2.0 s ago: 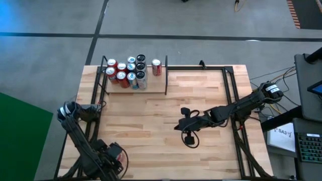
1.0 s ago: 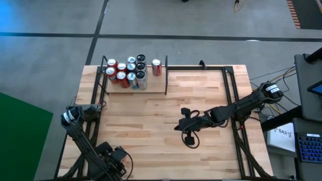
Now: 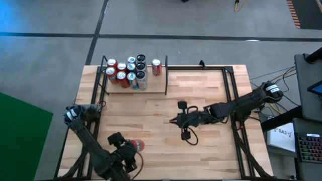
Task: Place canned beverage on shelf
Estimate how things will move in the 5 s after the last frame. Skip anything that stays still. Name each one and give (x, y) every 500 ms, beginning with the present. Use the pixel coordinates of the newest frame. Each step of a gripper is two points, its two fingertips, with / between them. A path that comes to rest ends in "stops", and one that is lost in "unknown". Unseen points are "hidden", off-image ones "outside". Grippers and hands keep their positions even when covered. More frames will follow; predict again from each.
red soda can: (135, 146) (138, 135) (132, 126) (120, 122) (121, 121) (124, 119) (126, 114) (128, 109) (130, 104) (122, 94) (122, 96)
robot's left gripper: (129, 141)/(134, 151) (133, 129)/(137, 140) (126, 117)/(130, 127) (113, 116)/(119, 124) (113, 114)/(119, 122) (115, 112)/(121, 119) (116, 110)/(120, 118) (119, 105)/(124, 113) (123, 98)/(128, 106) (114, 87)/(121, 95) (115, 90)/(121, 98)
robot's right gripper: (170, 122)/(170, 122) (171, 110)/(171, 110) (174, 108)/(174, 108) (175, 102)/(175, 101) (175, 93)/(175, 93) (173, 89)/(173, 89) (163, 76)/(163, 76) (154, 69)/(154, 69) (156, 70)/(156, 70) (160, 72)/(160, 71) (161, 74)/(161, 74)

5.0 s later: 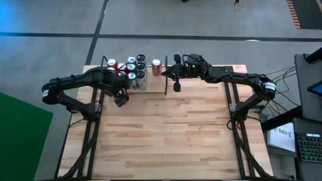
red soda can: (122, 96) (118, 91) (116, 88) stops
robot's left gripper: (115, 90)/(121, 98) (112, 86)/(115, 96) (110, 82)/(114, 91) (109, 83)/(114, 92) (108, 82)/(113, 91) (109, 79)/(114, 88) stops
robot's right gripper: (161, 74)/(161, 74) (161, 74)/(161, 74) (161, 74)/(161, 74) (159, 67)/(159, 67) (162, 59)/(162, 59) (162, 61)/(162, 61) (162, 62)/(162, 62) stops

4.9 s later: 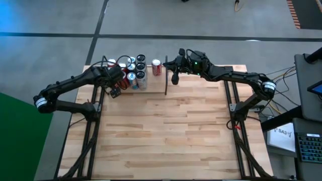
robot's left gripper: (111, 79)/(116, 88) (110, 79)/(115, 88) (110, 80)/(115, 89) (110, 81)/(115, 89) (109, 80)/(114, 89) (109, 81)/(115, 89) (109, 80)/(115, 90) (108, 79)/(114, 89) (108, 78)/(115, 88) (113, 91)/(117, 98) (111, 94)/(111, 94)

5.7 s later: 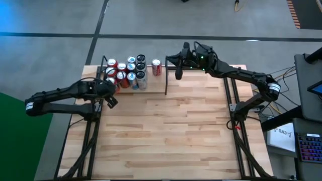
robot's left gripper: (112, 92)/(112, 92) (111, 90)/(111, 90) (111, 90)/(111, 90) (112, 90)/(112, 90) (111, 88)/(111, 88) (110, 87)/(110, 87) (113, 91)/(113, 91) (111, 87)/(111, 87) (110, 83)/(110, 83) (115, 79)/(115, 79) (111, 79)/(111, 79)
robot's right gripper: (165, 59)/(165, 59) (164, 61)/(164, 61) (164, 63)/(164, 63) (165, 65)/(165, 65) stops

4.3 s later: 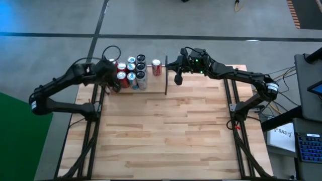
robot's left gripper: (116, 79)/(116, 79) (112, 79)/(112, 79) (113, 80)/(113, 80) (113, 81)/(113, 81) (108, 86)/(108, 86) (109, 86)/(109, 86) (107, 85)/(107, 85) (111, 82)/(111, 82) stops

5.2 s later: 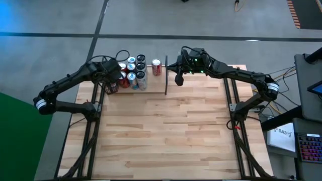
robot's left gripper: (112, 80)/(112, 80) (112, 83)/(112, 83) (109, 86)/(109, 86) (108, 86)/(108, 86) (108, 87)/(108, 87) (106, 88)/(106, 88) (104, 86)/(104, 86) (113, 79)/(113, 79) (113, 81)/(113, 81) (112, 80)/(112, 80) (110, 90)/(110, 90)

